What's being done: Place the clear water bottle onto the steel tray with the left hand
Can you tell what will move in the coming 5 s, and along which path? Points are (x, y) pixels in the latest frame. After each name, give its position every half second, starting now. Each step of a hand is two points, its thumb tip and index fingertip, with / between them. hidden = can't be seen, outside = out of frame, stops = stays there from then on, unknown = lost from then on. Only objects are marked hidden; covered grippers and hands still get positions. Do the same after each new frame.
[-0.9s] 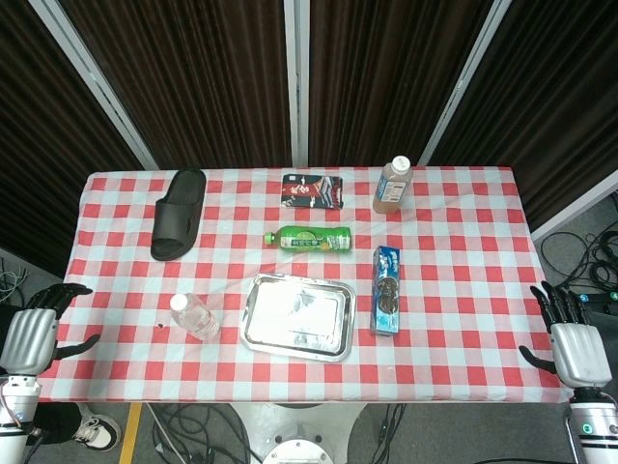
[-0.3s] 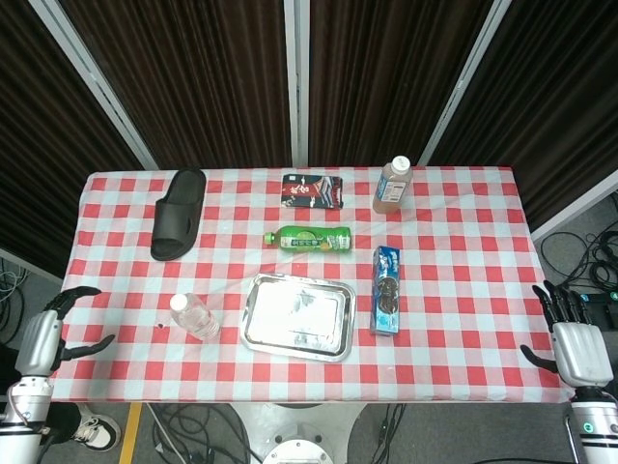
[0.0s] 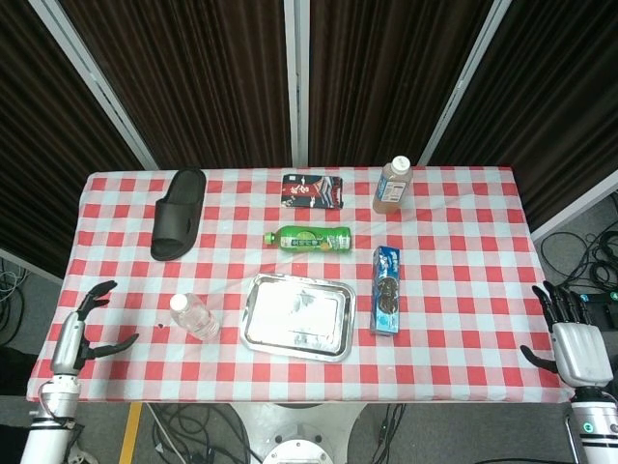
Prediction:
clear water bottle: (196, 317) (196, 317) (196, 317) (196, 317) (189, 304) (185, 280) (209, 254) (226, 253) (254, 258) (182, 231) (196, 244)
left hand: (138, 334)/(117, 283) (175, 333)/(154, 278) (194, 333)/(177, 279) (204, 332)/(194, 287) (198, 316)/(187, 279) (195, 292)/(181, 257) (217, 265)/(202, 229) (234, 264)/(222, 228) (260, 270)/(252, 233) (189, 241)/(176, 204) (200, 253)/(186, 217)
right hand: (521, 346)/(533, 286) (522, 346)/(534, 286) (526, 344)/(540, 284) (528, 343)/(543, 283) (528, 342)/(544, 282) (528, 341)/(545, 281) stops

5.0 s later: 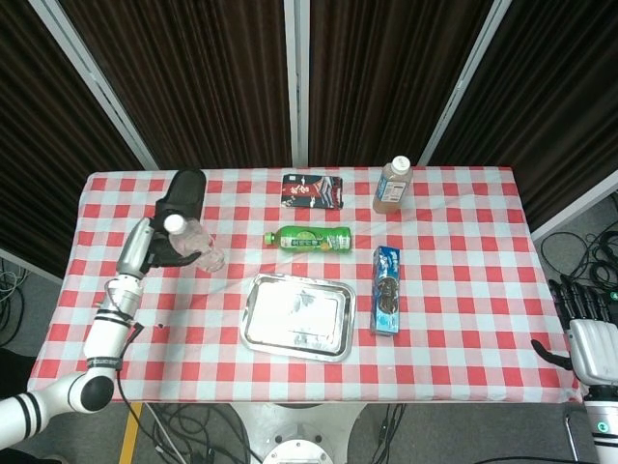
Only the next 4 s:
clear water bottle: (196, 244) (239, 271) (266, 290) (264, 297) (263, 301) stops
left hand: (200, 253)/(186, 217) (241, 281)/(228, 241) (267, 299)/(257, 260) (265, 304)/(257, 269) (265, 310)/(257, 272) (268, 315)/(260, 267) (268, 304)/(257, 242) (215, 273)/(206, 203) (127, 288)/(129, 229)

